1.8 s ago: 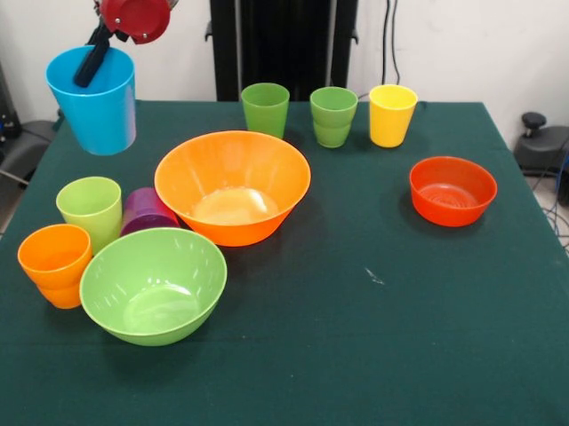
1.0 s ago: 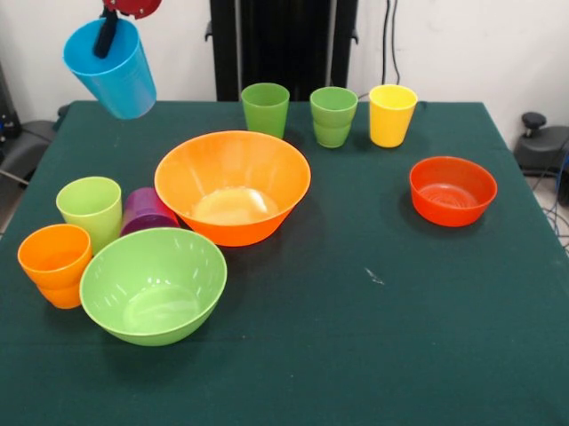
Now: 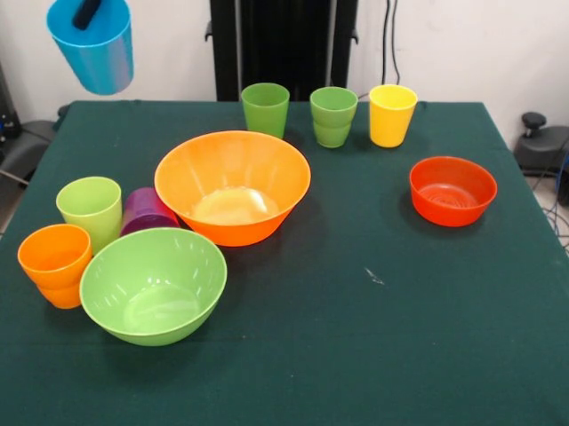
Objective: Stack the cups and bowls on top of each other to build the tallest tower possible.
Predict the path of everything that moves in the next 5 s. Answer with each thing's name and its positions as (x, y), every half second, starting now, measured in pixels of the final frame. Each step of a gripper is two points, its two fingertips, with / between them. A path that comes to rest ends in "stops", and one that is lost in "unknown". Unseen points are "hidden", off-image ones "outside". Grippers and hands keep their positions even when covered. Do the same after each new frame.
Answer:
blue cup: (94, 41) (59, 35) (43, 38) (22, 46) (9, 62) (19, 81) (31, 92) (69, 100) (140, 99) (168, 92) (174, 83)
gripper: (79, 22)/(79, 22) (37, 9)/(37, 9) (17, 9)/(17, 9) (0, 9)/(0, 9) outside outside (15, 69)/(15, 69) (51, 76)/(51, 76) (119, 74)/(119, 74) (174, 69)/(174, 69) (155, 58)/(155, 58)

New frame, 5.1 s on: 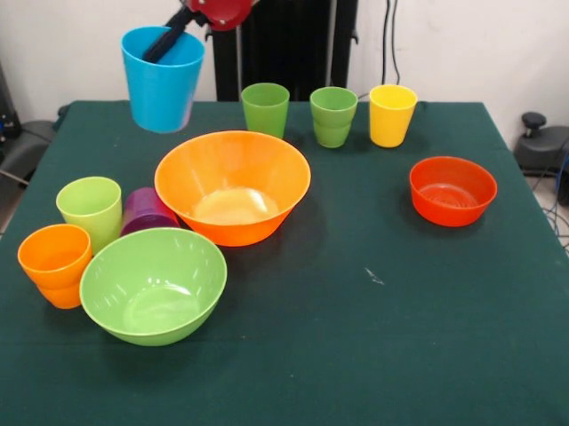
blue cup: (162, 79) (142, 76) (146, 87) (146, 97) (152, 109) (154, 117) (158, 119) (190, 124) (237, 124) (236, 122) (217, 123)
gripper: (142, 53)/(142, 53) (128, 54)/(128, 54) (130, 64)/(130, 64) (134, 77)/(134, 77) (139, 88)/(139, 88) (141, 96)/(141, 96) (146, 99)/(146, 99) (179, 106)/(179, 106) (228, 105)/(228, 105) (230, 102)/(230, 102) (205, 106)/(205, 106)

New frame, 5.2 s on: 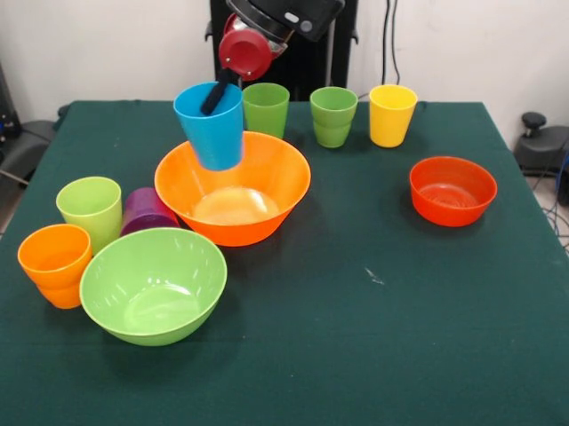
blue cup: (212, 125) (221, 125) (229, 135) (217, 141) (216, 144) (218, 145) (222, 147) (226, 155) (226, 165) (222, 170) (222, 170)
gripper: (202, 107)/(202, 107) (210, 107)/(210, 107) (218, 118)/(218, 118) (203, 123)/(203, 123) (203, 125)/(203, 125) (204, 126)/(204, 126) (208, 129)/(208, 129) (216, 138)/(216, 138) (210, 149)/(210, 149) stops

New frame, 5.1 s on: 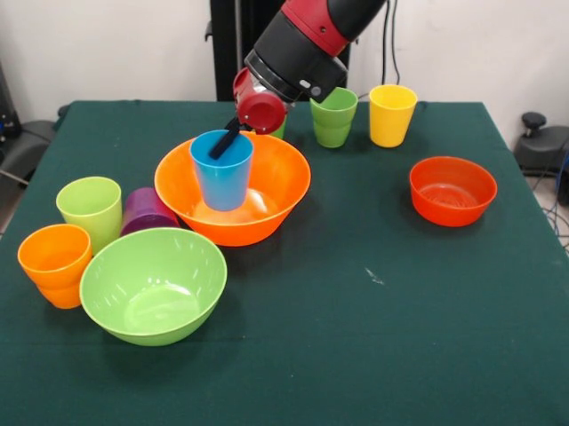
blue cup: (222, 170) (222, 170) (230, 174) (235, 176) (227, 175) (224, 173) (228, 174) stops
gripper: (210, 152)/(210, 152) (209, 152)/(209, 152) (216, 157)/(216, 157) (227, 160)/(227, 160) (212, 156)/(212, 156) (211, 155)/(211, 155) (217, 157)/(217, 157) stops

